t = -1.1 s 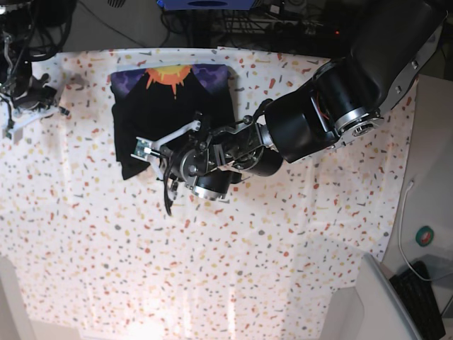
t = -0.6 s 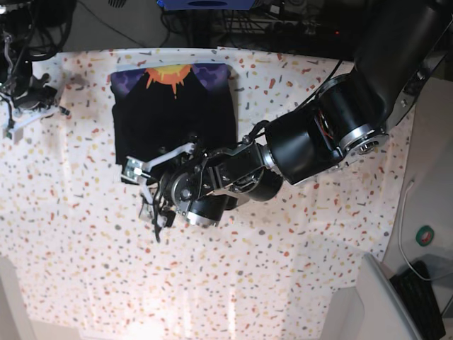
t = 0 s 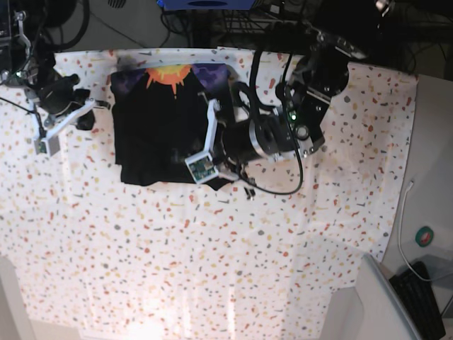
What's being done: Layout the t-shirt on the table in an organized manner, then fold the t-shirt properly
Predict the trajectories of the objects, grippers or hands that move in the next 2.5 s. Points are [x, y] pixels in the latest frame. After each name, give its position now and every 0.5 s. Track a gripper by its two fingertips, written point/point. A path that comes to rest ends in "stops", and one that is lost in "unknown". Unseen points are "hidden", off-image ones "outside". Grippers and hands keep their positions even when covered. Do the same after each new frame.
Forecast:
robot's left gripper: [188, 156]/[187, 156] [203, 86]/[203, 86] [227, 99]/[227, 99] [289, 1]/[289, 0] outside outside
robot's right gripper: [89, 132]/[89, 132] [129, 101]/[129, 101] [109, 103]/[109, 103] outside outside outside

